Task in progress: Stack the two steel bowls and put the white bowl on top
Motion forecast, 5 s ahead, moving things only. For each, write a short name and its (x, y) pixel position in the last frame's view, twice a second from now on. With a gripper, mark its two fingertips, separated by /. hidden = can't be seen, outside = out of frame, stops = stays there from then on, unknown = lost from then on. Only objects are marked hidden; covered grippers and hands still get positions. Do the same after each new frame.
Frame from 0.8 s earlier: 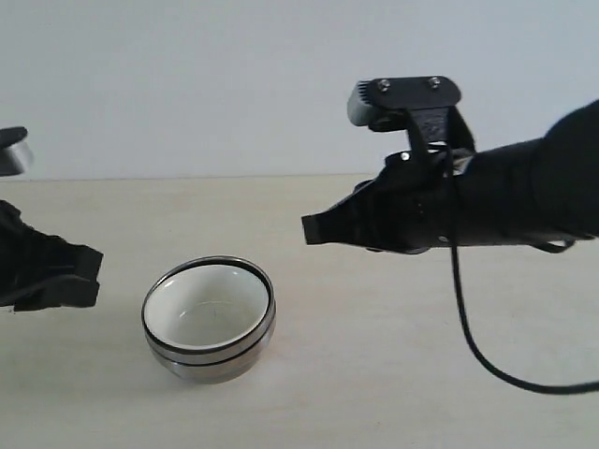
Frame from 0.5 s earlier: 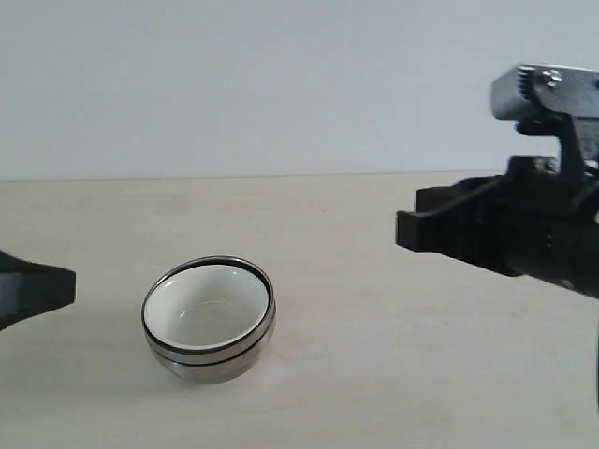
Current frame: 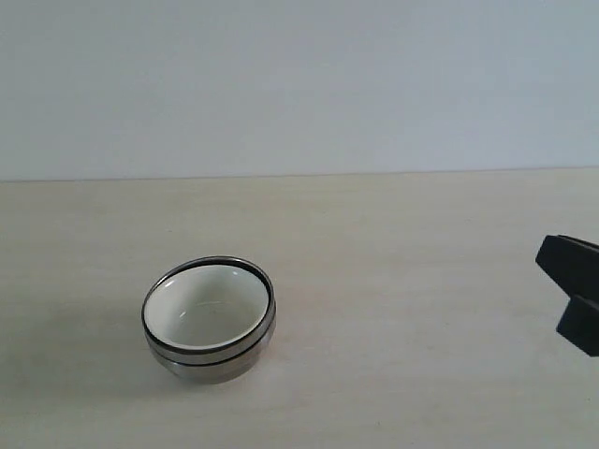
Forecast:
robot's right gripper: (545, 251)/(545, 251) (545, 267)/(545, 267) (545, 267)/(545, 267) (545, 268)/(545, 268) (545, 268)/(545, 268) (545, 268)/(545, 268) outside outside outside outside outside

